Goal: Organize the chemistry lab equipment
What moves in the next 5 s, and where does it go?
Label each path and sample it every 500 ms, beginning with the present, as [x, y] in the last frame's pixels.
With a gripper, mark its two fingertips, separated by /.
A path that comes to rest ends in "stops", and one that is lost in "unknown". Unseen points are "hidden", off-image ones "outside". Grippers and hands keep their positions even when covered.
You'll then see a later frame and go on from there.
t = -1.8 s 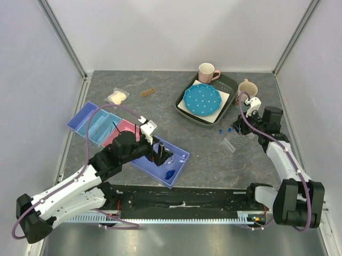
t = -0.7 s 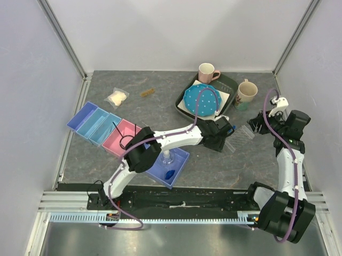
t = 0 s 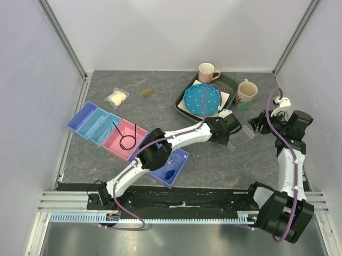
blue-capped test tube: hidden hidden hidden [216, 143] [217, 143] [216, 143] [219, 140] [227, 136] [234, 133] hidden hidden
robot's left gripper: [214, 140]/[223, 142] [214, 138]/[216, 138] [201, 151]/[202, 151] [210, 148]/[210, 149] [215, 148]/[216, 149] [216, 148]/[217, 149] [219, 145]/[219, 146] [219, 145]/[220, 146] [205, 138]/[215, 148] [159, 123]/[176, 134] [146, 131]/[162, 142]
robot's right gripper: [249, 120]/[257, 118] [249, 120]/[258, 118] [247, 121]/[256, 119] [222, 135]/[226, 130] [221, 136]/[222, 131] [222, 137]/[224, 130] [221, 139]/[223, 132] [221, 137]/[221, 136] [224, 135]/[224, 135] [240, 123]/[241, 122] [242, 120]/[243, 120]

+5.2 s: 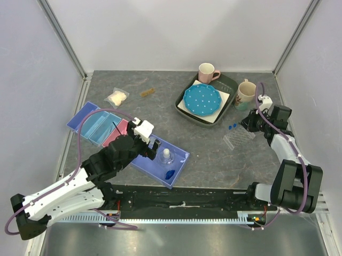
robot's left gripper: [144, 130]/[160, 142] [144, 130]/[160, 141] [144, 130]/[160, 141] [144, 130]/[160, 141] [141, 128]/[158, 139] [135, 123]/[152, 129] [140, 109]/[157, 114] [136, 85]/[153, 87] [142, 85]/[154, 89] [143, 94]/[149, 96] [147, 95]/[147, 95]
robot's right gripper: [240, 122]/[241, 122] [238, 123]/[239, 123] [237, 123]/[239, 123] [234, 126]/[239, 125] [240, 120]/[250, 116] [241, 120]/[256, 114] [242, 122]/[256, 116] [238, 125]/[248, 113] [229, 121]/[236, 110] [222, 112]/[228, 102] [217, 107]/[223, 97]

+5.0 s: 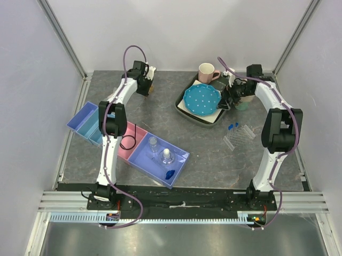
brown test tube brush: [148, 93] [133, 71] hidden hidden hidden [95, 127] [95, 127] [95, 127] [95, 127] hidden [95, 127]
clear bag with cream contents: [117, 98] [117, 98] [117, 98] [117, 98] [117, 98] [117, 98] [117, 98] [117, 98] [117, 98] [116, 97] [110, 91]
robot's left gripper: [147, 95]/[147, 95] [131, 77]/[131, 77] [110, 110]/[110, 110] [95, 124]/[95, 124] [93, 128]/[93, 128] [86, 119]/[95, 120] [91, 100]/[107, 96] [103, 92]/[116, 85] [108, 101]/[119, 93] [115, 99]/[116, 98] [111, 88]/[111, 88]
robot's right gripper: [217, 107]/[223, 97] [206, 108]/[211, 98] [197, 112]/[201, 101] [196, 114]/[200, 102] [196, 114]/[200, 102] [196, 114]/[200, 102] [193, 107]/[199, 95] stops

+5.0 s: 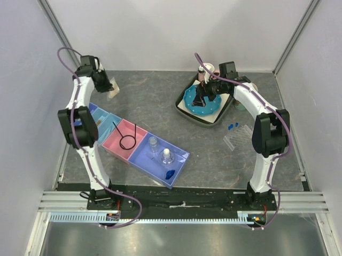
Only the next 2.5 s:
clear bag with cream contents: [113, 89] [87, 107] [81, 116] stops
robot's left gripper: [112, 90]/[113, 90] [86, 108]/[87, 107] [80, 116]/[81, 115] [80, 120]/[84, 117] [68, 109]/[76, 104] [69, 94]/[84, 85]
robot's right gripper: [192, 105]/[200, 96] [192, 105]/[199, 96] [192, 106]/[199, 97] [192, 107]/[200, 98] [193, 104]/[201, 94] [217, 74]/[231, 67]

